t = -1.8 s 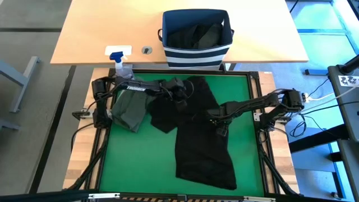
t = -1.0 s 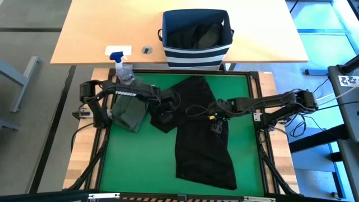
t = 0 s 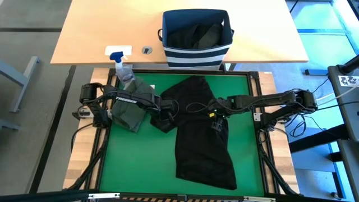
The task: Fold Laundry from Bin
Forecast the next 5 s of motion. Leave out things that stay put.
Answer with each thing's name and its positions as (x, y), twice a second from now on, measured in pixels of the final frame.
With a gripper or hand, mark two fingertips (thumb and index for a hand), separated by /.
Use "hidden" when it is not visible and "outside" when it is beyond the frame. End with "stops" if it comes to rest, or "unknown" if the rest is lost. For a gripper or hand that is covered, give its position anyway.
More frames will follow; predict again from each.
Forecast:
black T-shirt: (197, 132) (196, 132) (196, 132) (196, 132) (196, 132) (196, 132) (198, 139) (200, 140) (200, 140) (201, 138) (207, 129)
robot's left gripper: (160, 116)/(161, 117) (154, 99)/(154, 99) (149, 99)/(150, 101) (155, 94)/(159, 98) (170, 107)/(172, 111) (168, 110)/(169, 114) (167, 109)/(168, 113) (168, 108)/(169, 113) (162, 108)/(163, 113) (164, 107)/(165, 112) (165, 106)/(167, 111)
robot's right gripper: (211, 119)/(212, 115) (211, 119)/(212, 115) (211, 120)/(212, 116) (209, 112)/(210, 109) (202, 128)/(203, 124) (188, 155)/(189, 150) (187, 178)/(186, 173) (191, 175)/(191, 170) (198, 120)/(199, 116) (208, 102)/(209, 99) (212, 92)/(213, 89)

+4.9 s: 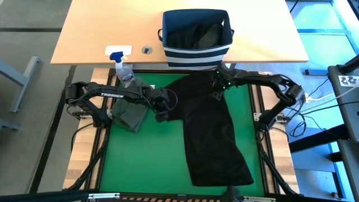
robot's left gripper: (164, 106)/(166, 111) (167, 106)/(168, 114) (167, 111)/(165, 118) (170, 113)/(167, 120) (170, 113)/(170, 113) (172, 108)/(172, 108) (175, 107)/(175, 107) (175, 107)/(175, 107) (176, 106)/(175, 108) (167, 101)/(166, 108) (170, 103)/(169, 110)
robot's right gripper: (213, 92)/(215, 89) (206, 100)/(207, 96) (203, 105)/(204, 102) (203, 108)/(204, 104) (203, 108)/(204, 105) (190, 113)/(191, 109) (178, 116)/(182, 109) (173, 109)/(178, 103) (176, 106)/(176, 105) stops

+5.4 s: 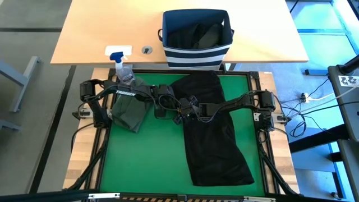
robot's left gripper: (169, 98)/(168, 104) (170, 96)/(170, 96) (175, 92)/(175, 92) (182, 92)/(182, 92) (181, 90)/(181, 92) (165, 95)/(164, 101) (167, 101)/(167, 108) (170, 102)/(170, 108) (175, 93)/(175, 93) (182, 87)/(182, 87) (190, 81)/(190, 81)
robot's right gripper: (176, 107)/(176, 107) (174, 112)/(175, 111) (177, 105)/(177, 104) (181, 103)/(182, 103) (184, 104)/(185, 103) (183, 104)/(184, 104) (184, 103)/(184, 103) (184, 103)/(184, 103) (184, 104)/(185, 104) (190, 103)/(191, 103) (196, 105)/(197, 105)

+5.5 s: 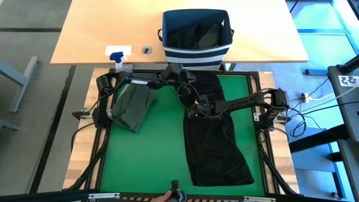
black T-shirt: (211, 130) (211, 130) (211, 130) (210, 129) (209, 129) (208, 128) (207, 129) (204, 130) (202, 132) stops
human hand: (167, 199)/(171, 191) (161, 200)/(164, 192) (155, 200)/(158, 193) outside outside outside outside outside outside outside outside
robot's left gripper: (195, 79)/(195, 81) (183, 82)/(184, 87) (181, 90)/(182, 94) (177, 80)/(178, 84) (175, 72)/(177, 76) (184, 91)/(184, 96) (195, 147)/(196, 153) (194, 165)/(196, 170) (182, 167)/(183, 173) (189, 175)/(190, 181) (185, 182)/(185, 188)
robot's right gripper: (196, 106)/(197, 106) (202, 106)/(209, 102) (196, 116)/(201, 111) (194, 119)/(199, 114) (190, 112)/(194, 107) (205, 137)/(206, 129) (230, 170)/(228, 161) (230, 173)/(229, 164) (224, 170)/(224, 161) (218, 163)/(218, 154) (213, 155)/(214, 146)

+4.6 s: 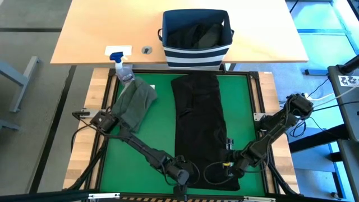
black T-shirt: (201, 132) (201, 132) (201, 132) (201, 132) (201, 131) (201, 130) (201, 128) (200, 124) (199, 120) stops
robot's left gripper: (189, 178)/(189, 184) (184, 185)/(183, 191) (187, 184)/(188, 190) (183, 187)/(183, 193) (182, 190)/(182, 195) (191, 148)/(192, 154) (187, 127)/(188, 132) (192, 118)/(193, 123) (189, 153)/(189, 159) (188, 147)/(189, 153) (181, 168)/(180, 174)
robot's right gripper: (216, 161)/(217, 152) (213, 154)/(213, 145) (213, 154)/(213, 145) (213, 154)/(213, 146) (214, 156)/(214, 148) (212, 148)/(213, 140) (210, 133)/(212, 125) (210, 127)/(211, 119) (215, 153)/(215, 144) (212, 146)/(214, 138) (212, 146)/(214, 138)

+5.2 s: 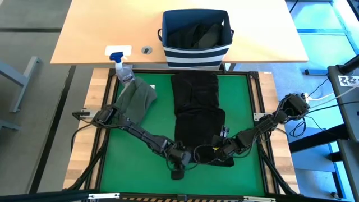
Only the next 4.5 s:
robot's left gripper: (184, 163)/(184, 169) (187, 156)/(188, 162) (176, 177)/(175, 182) (188, 158)/(190, 164) (187, 164)/(188, 170) (184, 172)/(184, 178) (183, 178)/(182, 184) (189, 169)/(189, 175) (181, 164)/(181, 170) (175, 166)/(179, 169)
robot's right gripper: (212, 145)/(214, 138) (212, 146)/(214, 138) (212, 146)/(214, 138) (212, 145)/(214, 137) (212, 145)/(214, 137) (212, 145)/(214, 137) (214, 149)/(214, 141) (226, 165)/(226, 157) (234, 173)/(233, 164) (232, 172)/(232, 163)

